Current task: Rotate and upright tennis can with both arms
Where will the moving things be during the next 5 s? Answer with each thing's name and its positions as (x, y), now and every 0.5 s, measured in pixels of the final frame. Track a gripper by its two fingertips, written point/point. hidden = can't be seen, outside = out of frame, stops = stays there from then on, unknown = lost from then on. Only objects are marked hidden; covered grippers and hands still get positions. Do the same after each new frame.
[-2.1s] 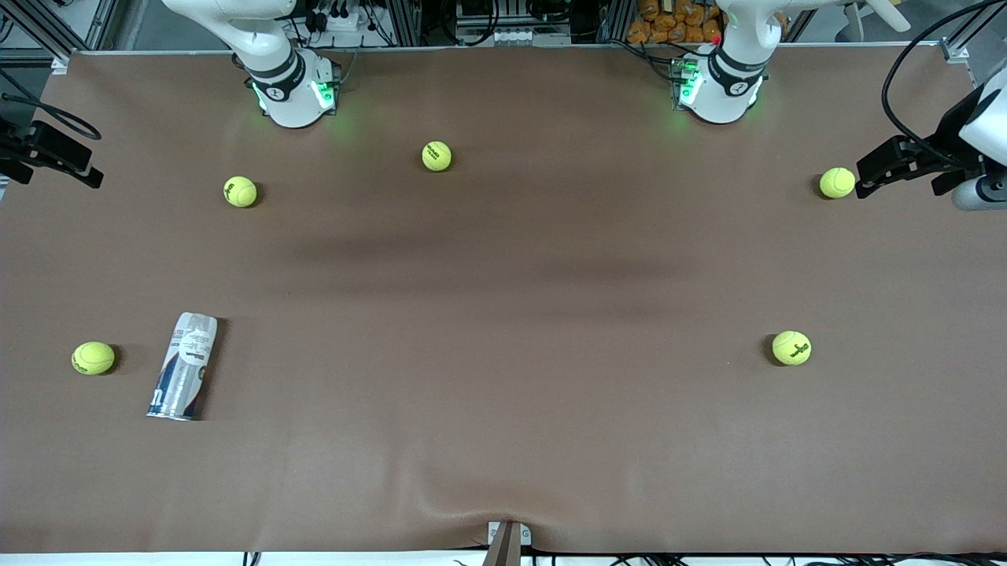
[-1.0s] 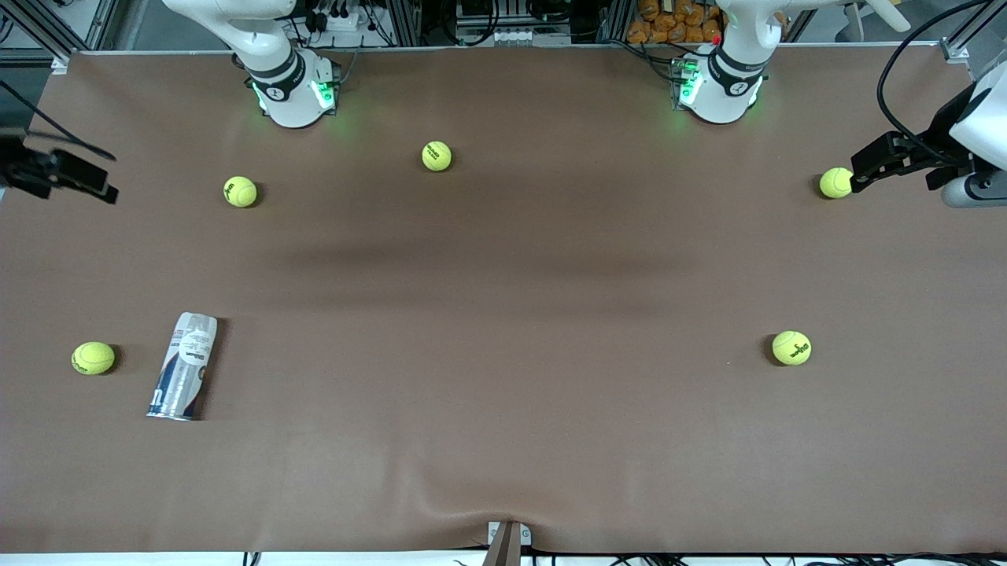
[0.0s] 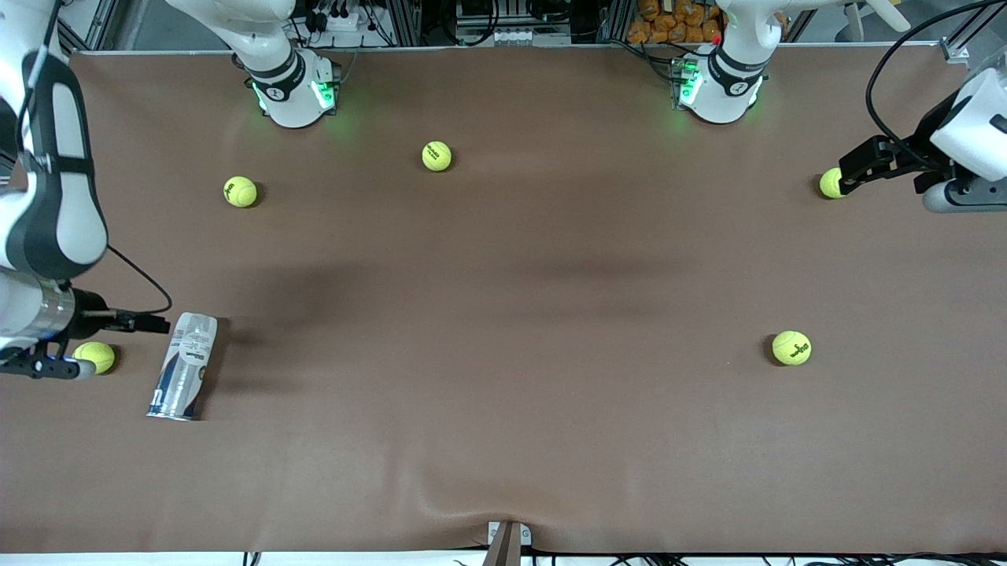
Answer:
white and blue tennis ball can: (182, 366) (182, 366) (184, 367) (186, 367) (189, 370) (204, 388) (266, 377) (371, 339) (477, 302) (508, 297) (507, 298)
robot's left gripper: (843, 190)/(912, 188) (832, 189)/(901, 188) (832, 186)/(901, 185) (832, 186)/(900, 185) (836, 186)/(905, 185) (852, 187)/(921, 184) (820, 215)/(883, 213) (785, 247)/(841, 247) (756, 263)/(806, 263) (699, 272)/(737, 270) (666, 294)/(697, 288)
robot's right gripper: (118, 324)/(164, 329) (139, 350)/(182, 352) (162, 360)/(202, 362) (178, 362)/(217, 362) (176, 371)/(207, 370) (167, 385)/(202, 379) (270, 401)/(302, 375) (426, 354)/(441, 318) (504, 311)/(504, 278) (508, 318)/(506, 287) (505, 319)/(506, 285)

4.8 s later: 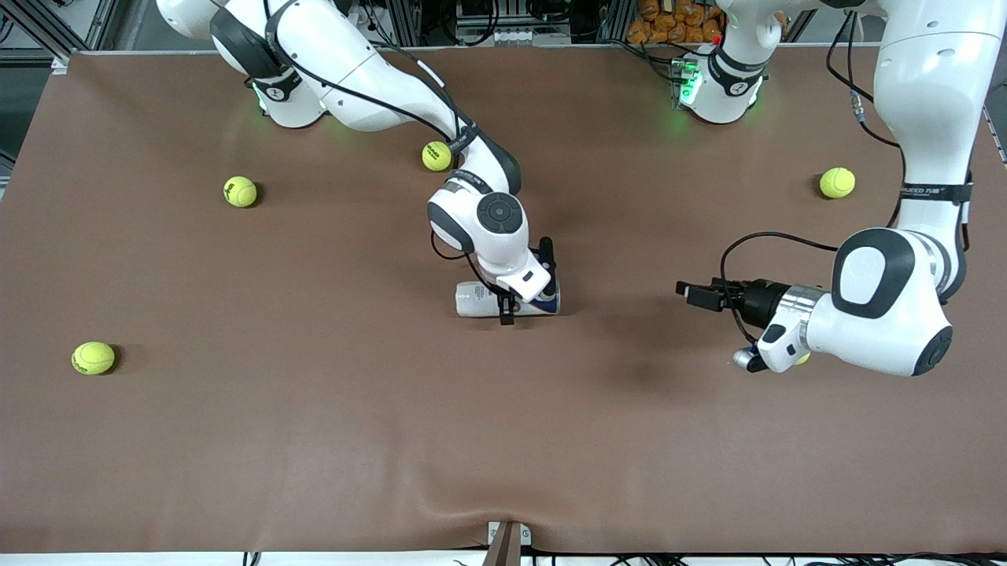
white and blue tennis ball can: (507, 299) (507, 297) (507, 296) (507, 290) (507, 285) (507, 279) (507, 270) (507, 256) (507, 259) stops
robot's left gripper: (678, 286)/(711, 282) (648, 302)/(675, 294) (630, 317)/(650, 302) (614, 321)/(630, 301) (611, 320)/(623, 296) (577, 313)/(585, 288) (562, 295)/(570, 276) (548, 277)/(556, 267) (533, 260)/(542, 252) (519, 256)/(523, 253) (516, 267)/(517, 266)
robot's right gripper: (507, 319)/(505, 286) (505, 320)/(506, 283) (506, 319)/(506, 281) (501, 311)/(505, 271) (465, 334)/(480, 292) (350, 380)/(381, 341) (217, 354)/(262, 321) (114, 279)/(169, 256) (65, 235)/(125, 219) (50, 211)/(111, 205) (50, 183)/(111, 182)

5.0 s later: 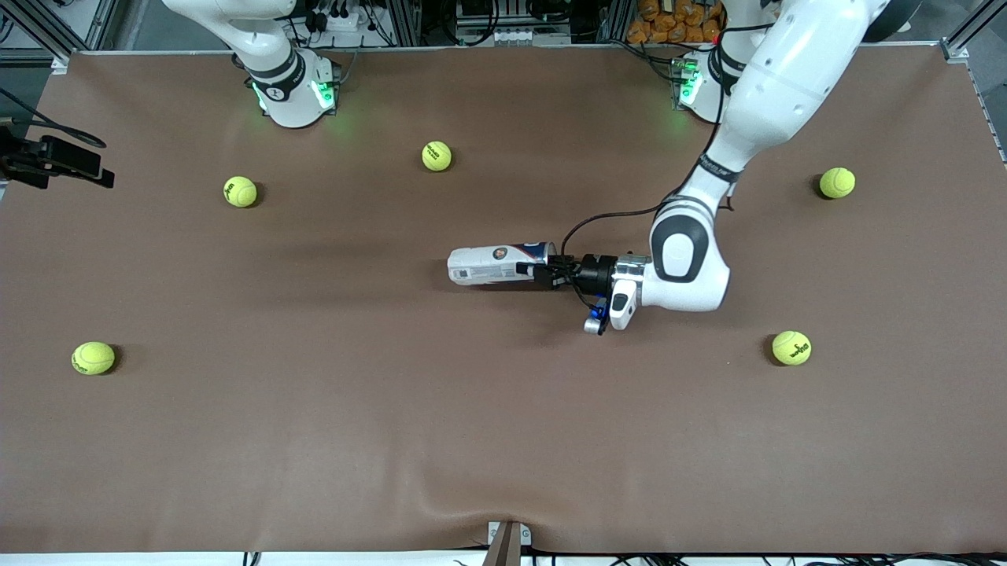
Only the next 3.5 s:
white and blue tennis ball can: (500, 264) (504, 256) (499, 240) stops
robot's left gripper: (516, 267)/(517, 266) (518, 268)/(519, 266) (486, 237)/(488, 236) (481, 227)/(483, 226) (481, 236)/(488, 234) (455, 235)/(494, 224) (500, 204)/(552, 190) (684, 208)/(744, 193)
robot's right gripper: (50, 182)/(111, 181) (37, 181)/(100, 186) (21, 184)/(85, 191) stops

